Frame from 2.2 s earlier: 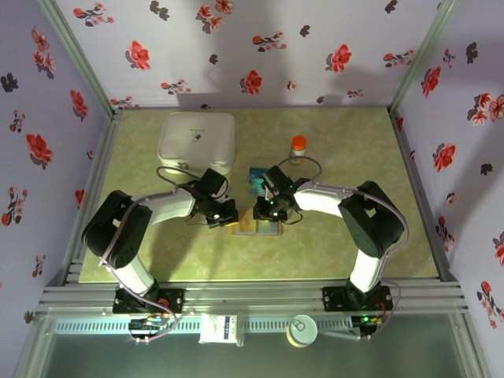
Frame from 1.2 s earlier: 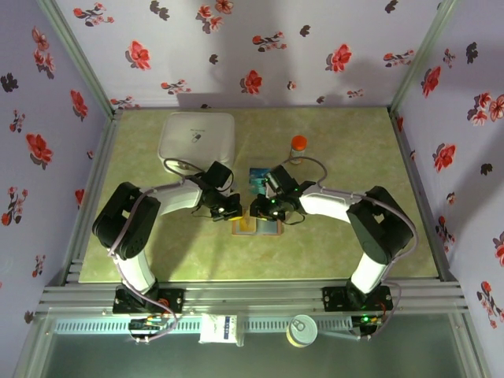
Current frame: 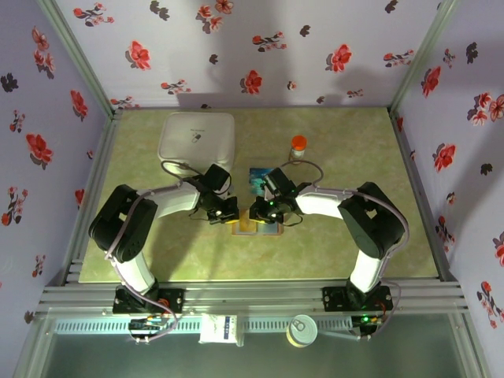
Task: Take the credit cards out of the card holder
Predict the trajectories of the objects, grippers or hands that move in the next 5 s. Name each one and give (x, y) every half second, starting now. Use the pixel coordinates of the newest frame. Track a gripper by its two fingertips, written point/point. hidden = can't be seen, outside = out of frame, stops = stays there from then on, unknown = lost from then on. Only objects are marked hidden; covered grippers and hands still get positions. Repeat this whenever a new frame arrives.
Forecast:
orange credit card: (247, 220) (251, 220) (251, 220) (251, 220) (253, 220) (254, 220) (253, 220) (254, 220) (263, 220) (267, 216) (268, 201)
robot's left gripper: (237, 218)/(237, 218) (236, 218)/(236, 218) (243, 214)/(243, 214) (244, 218)/(244, 218) (244, 218)/(244, 218) (244, 218)/(244, 218) (244, 218)/(244, 218) (244, 218)/(244, 218) (243, 219)/(243, 219) (242, 218)/(242, 218) (232, 207)/(233, 207)
robot's right gripper: (250, 217)/(254, 218) (253, 217)/(258, 218) (253, 213)/(258, 214) (255, 216)/(260, 218) (254, 218)/(259, 219) (256, 218)/(261, 220) (255, 218)/(259, 219) (256, 216)/(257, 216) (265, 217)/(266, 217) (266, 214)/(267, 214) (273, 198)/(273, 198)

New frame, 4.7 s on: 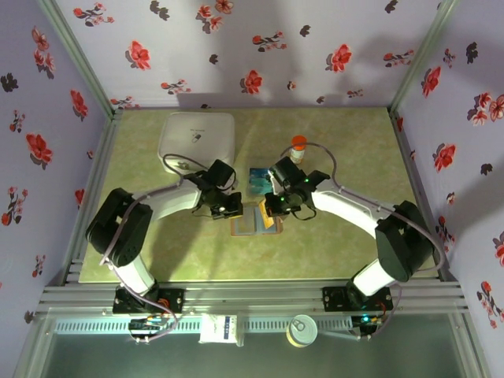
orange credit card: (269, 213) (268, 193) (267, 172) (266, 156) (263, 161) stops
robot's left gripper: (240, 212)/(240, 212) (225, 209)/(225, 209) (218, 214)/(219, 214) (213, 213)/(214, 212) (213, 213)/(214, 212) (213, 214)/(214, 213) (213, 214)/(214, 214) (213, 214)/(214, 214) (220, 212)/(221, 212) (237, 219)/(237, 219) (234, 220)/(234, 220)
robot's right gripper: (268, 210)/(268, 209) (275, 188)/(275, 188) (268, 159)/(268, 159) (267, 155)/(267, 155) (265, 149)/(265, 147) (262, 154)/(263, 152) (264, 157)/(264, 154) (264, 157)/(265, 153) (259, 160)/(263, 155) (270, 184)/(273, 184) (273, 197)/(276, 198)

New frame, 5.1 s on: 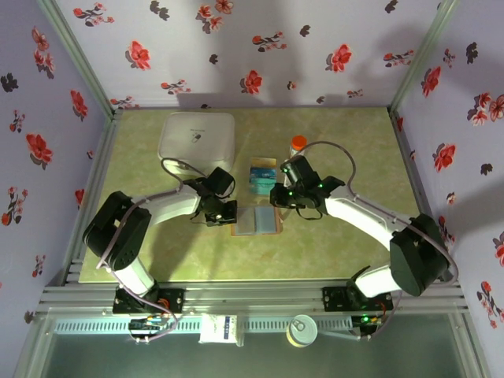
robot's left gripper: (233, 220)/(233, 220) (232, 222)/(232, 222) (230, 222)/(230, 222) (229, 222)/(229, 222) (228, 223)/(228, 223) (233, 218)/(233, 218) (234, 224)/(234, 224) (232, 223)/(232, 223) (226, 224)/(226, 224) (234, 212)/(236, 211) (241, 217)/(246, 214)
robot's right gripper: (271, 198)/(274, 198) (260, 204)/(263, 204) (241, 213)/(247, 215) (242, 216)/(248, 218) (249, 219)/(254, 220) (248, 217)/(253, 218) (240, 216)/(246, 217) (244, 218)/(250, 220) (249, 219)/(254, 220) stops

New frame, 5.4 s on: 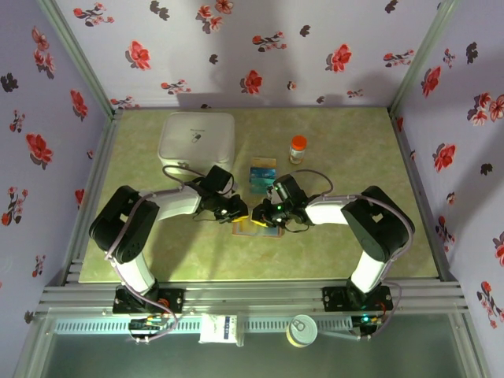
robot's left gripper: (245, 215)/(247, 214) (248, 212)/(252, 211) (267, 216)/(276, 213) (267, 216)/(278, 213) (252, 211)/(256, 210) (266, 218)/(267, 217) (268, 221)/(269, 221) (263, 215)/(264, 215) (250, 203)/(251, 202) (234, 214)/(234, 214) (234, 218)/(234, 218)
robot's right gripper: (251, 218)/(254, 220) (258, 206)/(263, 208) (278, 204)/(284, 206) (279, 205)/(285, 207) (267, 208)/(272, 210) (268, 205)/(273, 207) (270, 204)/(275, 206) (270, 204)/(275, 206) (264, 209)/(269, 211) (250, 211)/(254, 212) (245, 215)/(251, 217)

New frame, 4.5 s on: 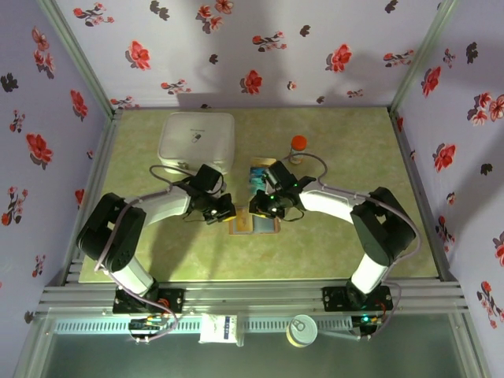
orange credit card: (244, 220) (244, 220) (246, 220) (247, 219) (247, 219) (247, 220) (246, 219) (250, 216) (255, 213) (260, 209) (261, 189)
robot's left gripper: (234, 214)/(234, 214) (234, 218)/(234, 218) (234, 218)/(234, 218) (234, 218)/(234, 218) (238, 217)/(238, 217) (237, 218)/(237, 218) (237, 218)/(237, 218) (237, 218)/(237, 218) (237, 219)/(237, 219) (237, 217)/(237, 217) (230, 204)/(231, 204)
robot's right gripper: (250, 211)/(254, 212) (245, 215)/(250, 217) (245, 217)/(250, 219) (246, 215)/(252, 217) (247, 214)/(253, 215) (249, 218)/(255, 219) (247, 217)/(252, 218) (248, 216)/(249, 216) (256, 213)/(257, 214) (261, 209)/(262, 209) (262, 186)/(263, 186)

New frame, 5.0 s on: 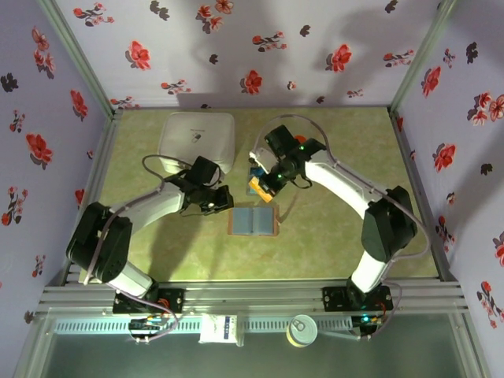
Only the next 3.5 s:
orange credit card: (261, 189) (261, 165) (263, 159) stops
robot's left gripper: (230, 204)/(231, 204) (219, 208)/(221, 208) (217, 213)/(218, 213) (215, 221)/(216, 220) (210, 214)/(213, 213) (178, 201)/(205, 196) (151, 187)/(181, 184) (132, 184)/(160, 179)
robot's right gripper: (262, 186)/(262, 186) (260, 162)/(260, 162) (261, 155)/(261, 154) (262, 156)/(262, 155) (269, 156)/(270, 152) (281, 177)/(296, 156) (314, 187)/(340, 176) (340, 184)/(368, 186)

